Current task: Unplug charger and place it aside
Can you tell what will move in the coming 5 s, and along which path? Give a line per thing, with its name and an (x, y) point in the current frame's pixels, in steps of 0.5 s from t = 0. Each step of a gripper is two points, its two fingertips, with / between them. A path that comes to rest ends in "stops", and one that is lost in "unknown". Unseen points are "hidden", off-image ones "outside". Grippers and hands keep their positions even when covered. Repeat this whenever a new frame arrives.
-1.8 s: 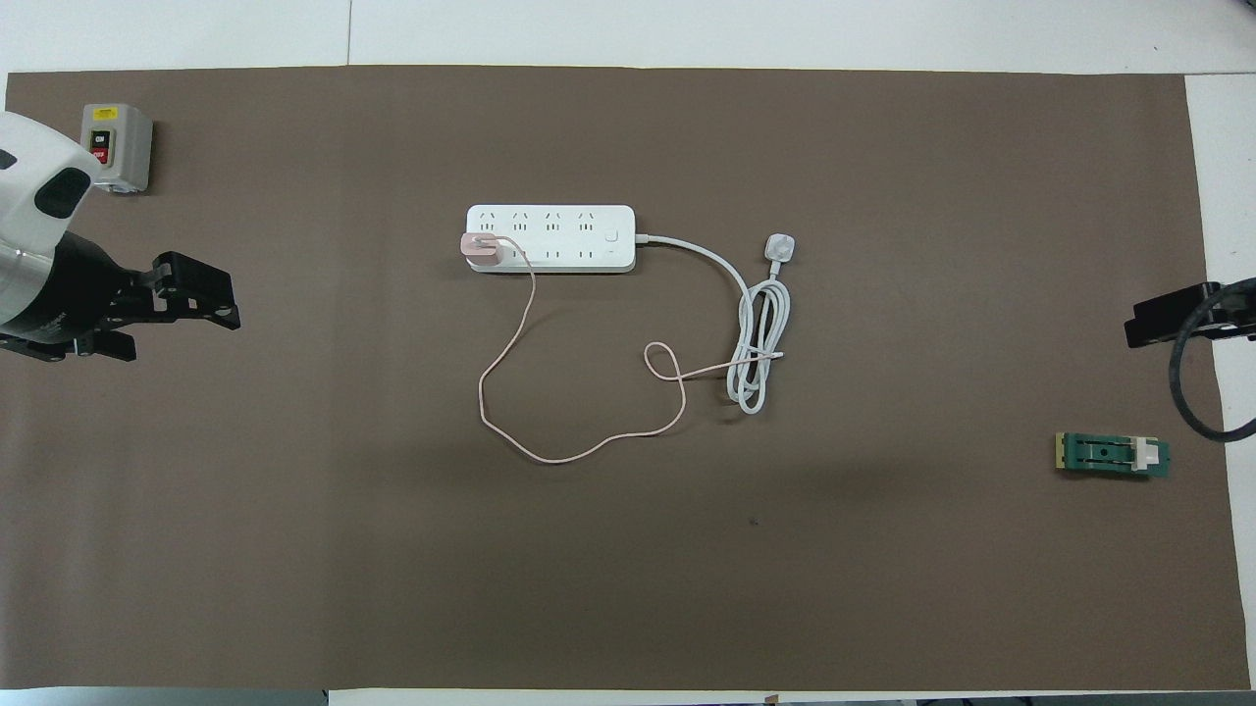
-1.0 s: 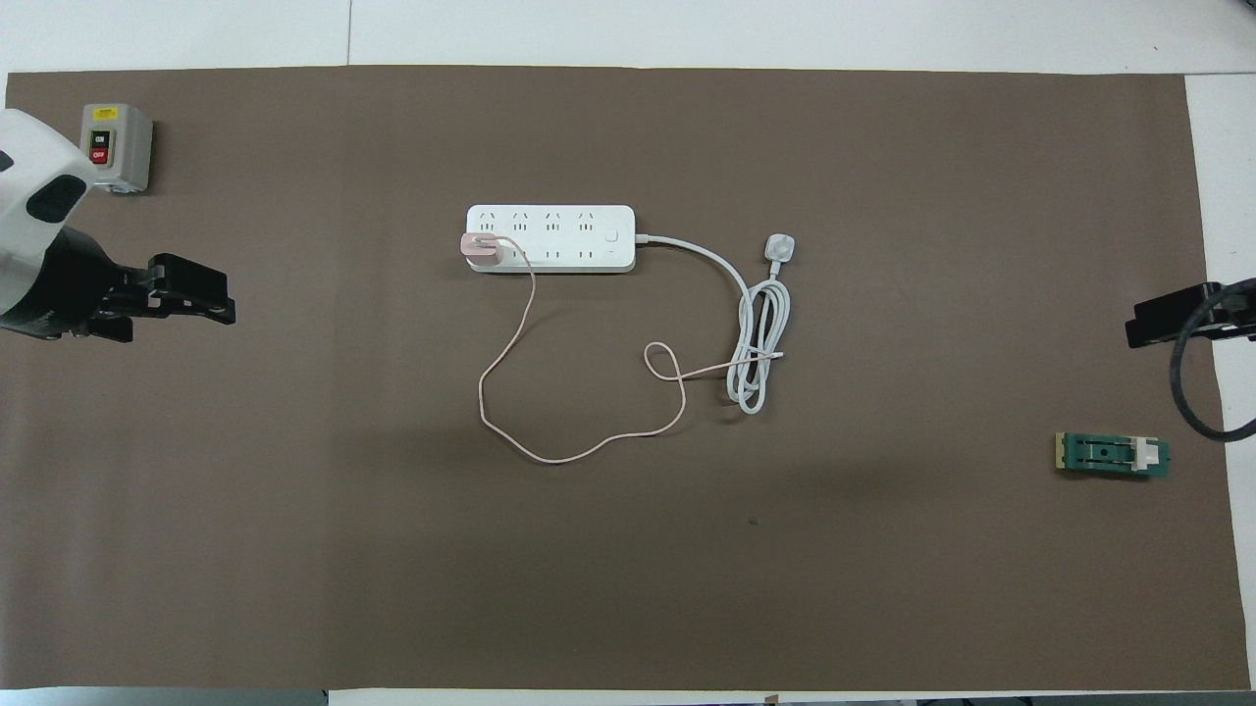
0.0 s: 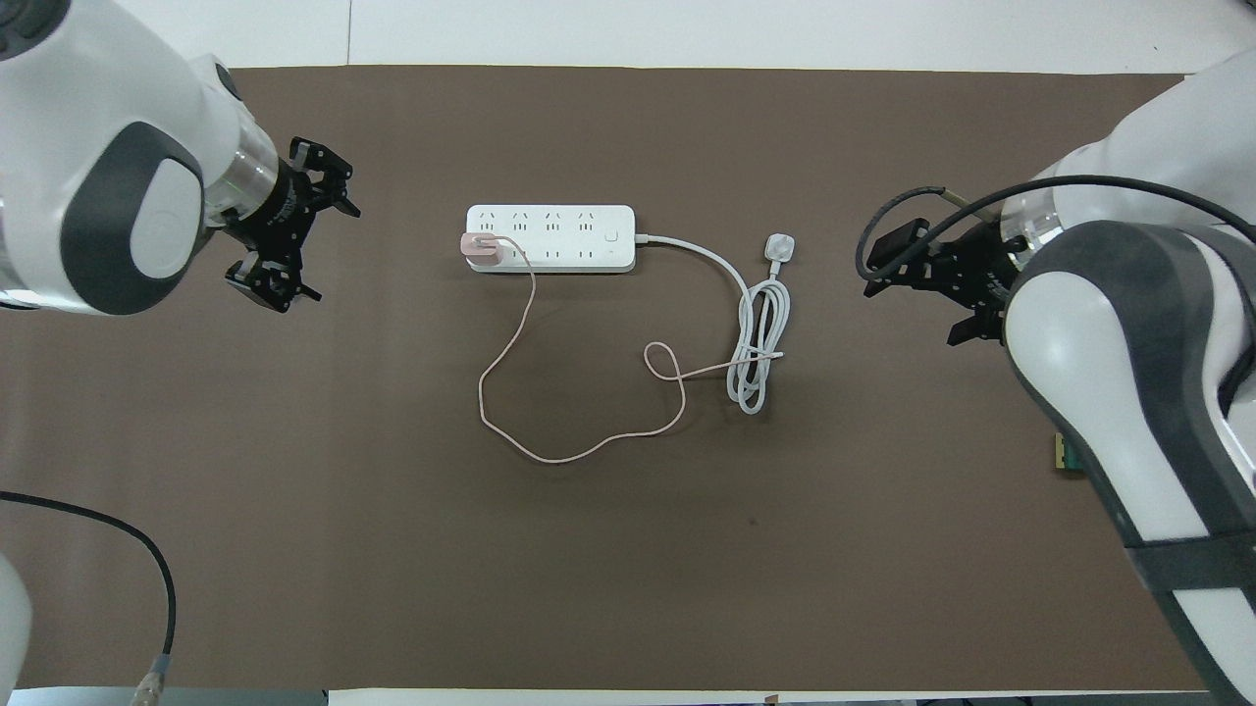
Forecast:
robot's left gripper: (347, 214)/(311, 290) (425, 202)/(422, 277) (478, 221)/(477, 292) (481, 222)/(482, 291) (476, 221)/(477, 289) (479, 229)/(481, 271) (480, 239)/(481, 261) stops
robot's right gripper: (951, 332)/(874, 289) (802, 331)/(757, 260) (682, 319)/(661, 246) (638, 304)/(629, 234) (613, 291)/(606, 226) (607, 280)/(600, 215) (614, 271)/(606, 206) stops

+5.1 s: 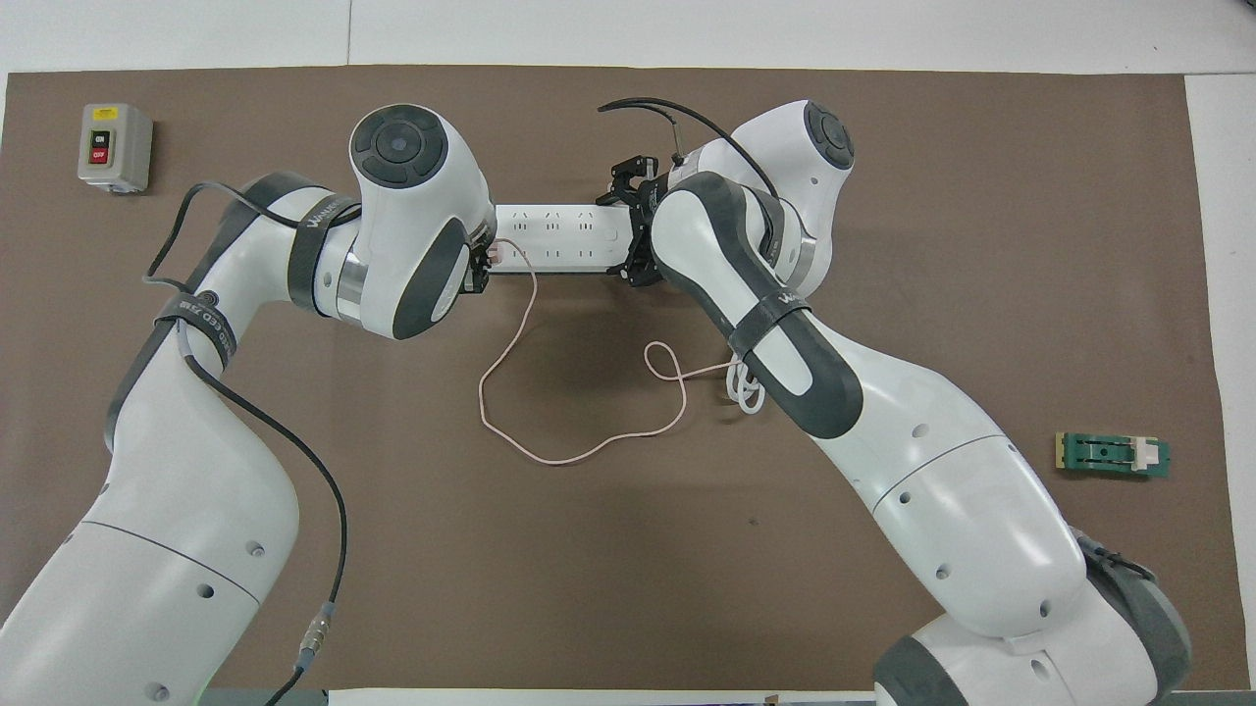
pink charger: (479, 247) (476, 243) (439, 226) (359, 261) (271, 312) (270, 350) (269, 399) stops
robot's left gripper: (480, 239)/(481, 261) (479, 237)/(479, 259) (444, 208)/(441, 232) (376, 245)/(359, 264) (287, 308)/(264, 321) (257, 344)/(233, 357) (188, 342)/(117, 375) (140, 297)/(62, 331) (86, 273)/outside (122, 262)/(26, 287) (142, 311)/(44, 327)
robot's right gripper: (613, 267)/(602, 205) (613, 267)/(603, 205) (613, 267)/(603, 205) (613, 267)/(603, 205) (613, 267)/(603, 205) (611, 270)/(601, 206) (610, 269)/(600, 204) (615, 261)/(604, 191) (661, 266)/(646, 193) (793, 271)/(751, 201) (946, 277)/(873, 233)

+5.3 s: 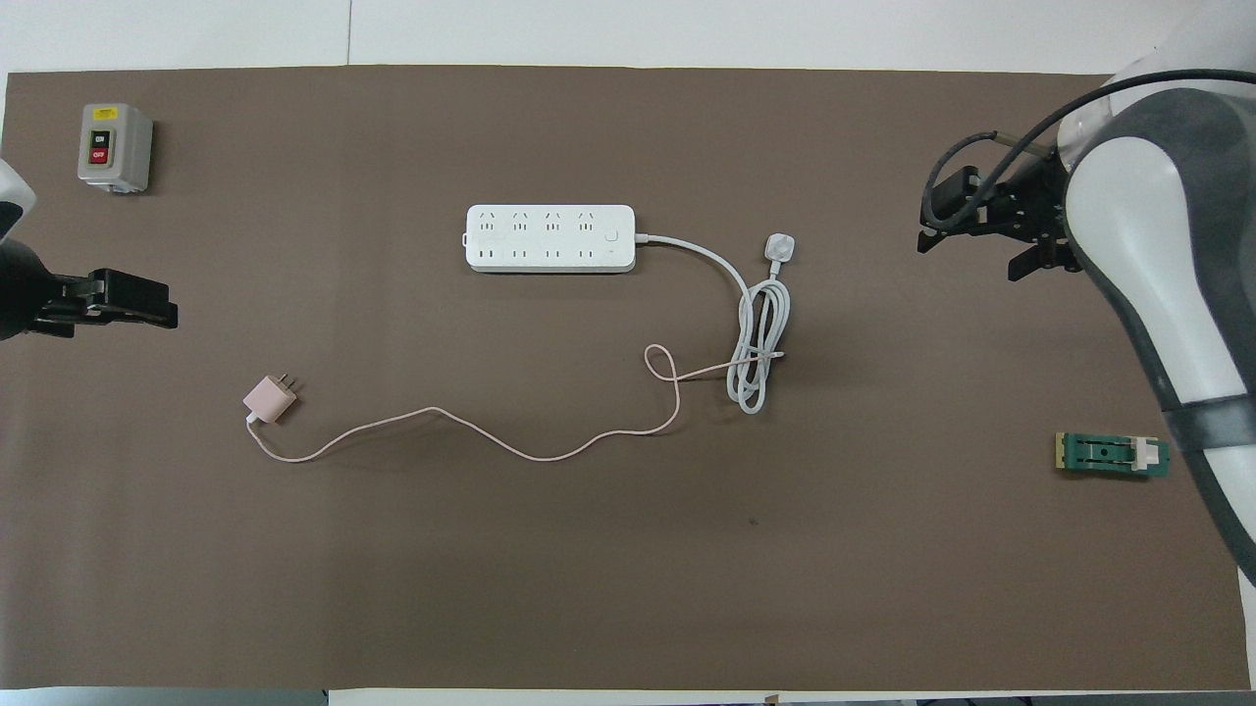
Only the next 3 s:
robot's left gripper: (166, 316)/(68, 325) (166, 359)/(66, 366) (162, 366)/(61, 373) (161, 349)/(61, 356) stops
robot's right gripper: (1012, 267)/(929, 243) (1171, 258)/(1072, 269) (1229, 324)/(1125, 338) (1238, 323)/(1134, 336) (1241, 322)/(1136, 336) outside/(1148, 327) outside/(1148, 326)

